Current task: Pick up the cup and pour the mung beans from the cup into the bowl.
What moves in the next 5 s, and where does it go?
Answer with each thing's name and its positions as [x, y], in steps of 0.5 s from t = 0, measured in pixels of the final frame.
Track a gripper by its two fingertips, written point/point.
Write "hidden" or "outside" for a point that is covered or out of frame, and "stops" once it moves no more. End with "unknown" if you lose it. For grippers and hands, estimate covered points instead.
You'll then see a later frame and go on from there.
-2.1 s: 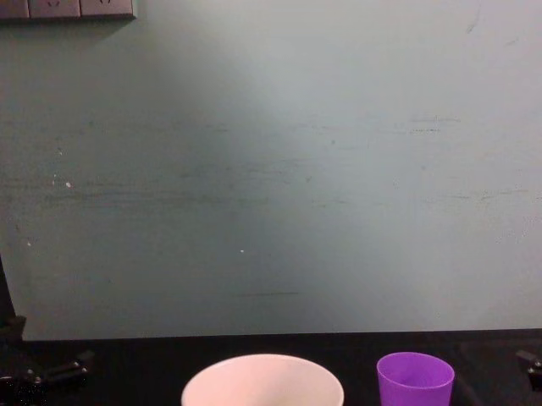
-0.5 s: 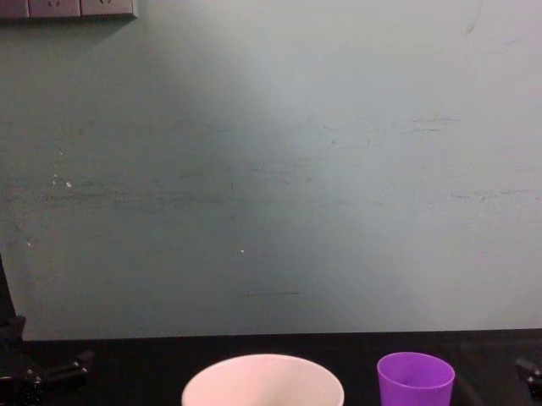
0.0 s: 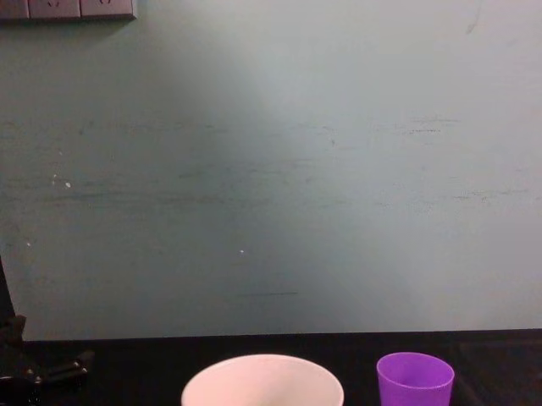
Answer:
purple cup: [415, 391] [415, 391] [412, 390] [408, 389] [417, 353] [427, 317] [428, 310] stops
robot's right gripper: outside/[539, 382] outside/[468, 385] [369, 400]/[427, 370] [361, 399]/[418, 372] [375, 364]/[419, 344] [384, 288]/[429, 274] stops

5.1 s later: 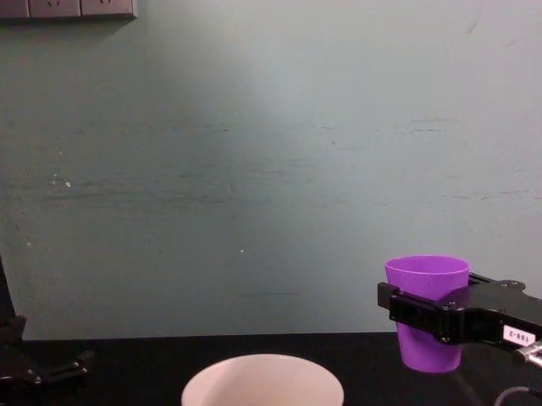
purple cup: [428, 312] [428, 312] [428, 312] [428, 312] [428, 312] [416, 306] [383, 287] [348, 299] [321, 311] [310, 316] [309, 321]
robot's right gripper: [384, 290]/[429, 275] [384, 290]/[429, 275] [384, 290]/[429, 275] [384, 290]/[429, 275] [384, 290]/[429, 275] [379, 291]/[425, 274] [339, 298]/[377, 252] [317, 324]/[336, 261] [297, 339]/[302, 272] [289, 354]/[284, 287] [293, 363]/[278, 299]

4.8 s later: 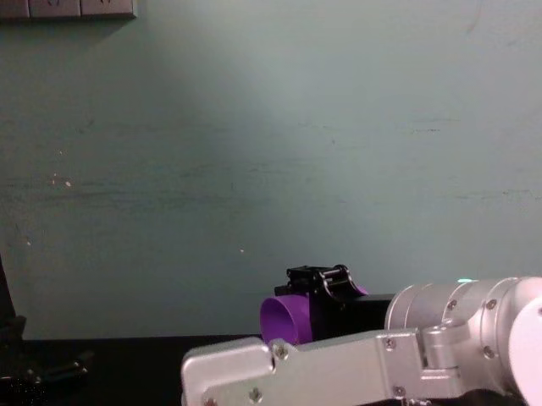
purple cup: [310, 320] [308, 323] [307, 324] [306, 325] [305, 326] [304, 326] [305, 326] [305, 326] [304, 325] [299, 323] [296, 321]
mung beans: hidden [287, 354] [284, 357] [284, 358] [283, 360] [283, 361] [284, 361] [286, 360] [283, 363] [272, 372] hidden
robot's right gripper: [293, 361]/[281, 296] [293, 364]/[277, 300] [292, 362]/[275, 299] [292, 362]/[275, 300] [292, 363]/[274, 300] [291, 365]/[272, 302] [291, 363]/[273, 301] [293, 363]/[273, 302] [293, 363]/[270, 303] [289, 359]/[261, 302] [291, 357]/[257, 305]

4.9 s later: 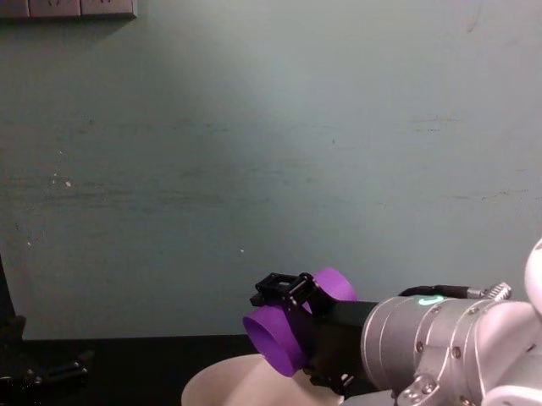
purple cup: [297, 321] [290, 320] [285, 327] [294, 298] [330, 228] [386, 203] [400, 271] [400, 299] [406, 291] [413, 291] [411, 351]
robot's right gripper: [290, 358]/[258, 305] [289, 354]/[245, 312] [288, 361]/[238, 327] [283, 336]/[242, 291] [306, 248]/[313, 184] [343, 208]/[385, 167] [362, 260]/[406, 236] [359, 294]/[402, 270] [364, 284]/[407, 261] [376, 264]/[418, 247] [375, 341]/[415, 327]

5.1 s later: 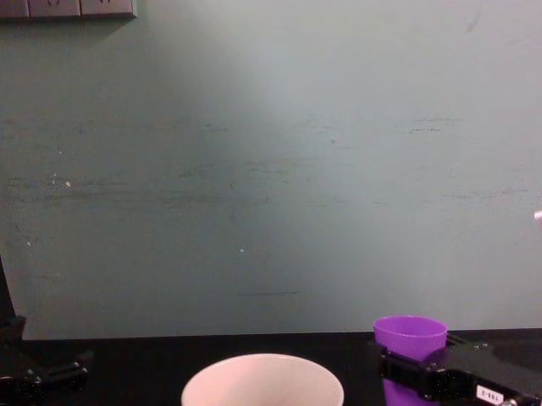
purple cup: [411, 366] [409, 371] [406, 376] [405, 383] stops
robot's right gripper: [374, 349]/[413, 334] [374, 360]/[412, 345] [369, 364]/[408, 349] [363, 368]/[413, 348] [364, 330]/[418, 312] [378, 290]/[434, 274] [446, 281]/[505, 258] [472, 332]/[533, 303] [470, 343]/[530, 314] stops

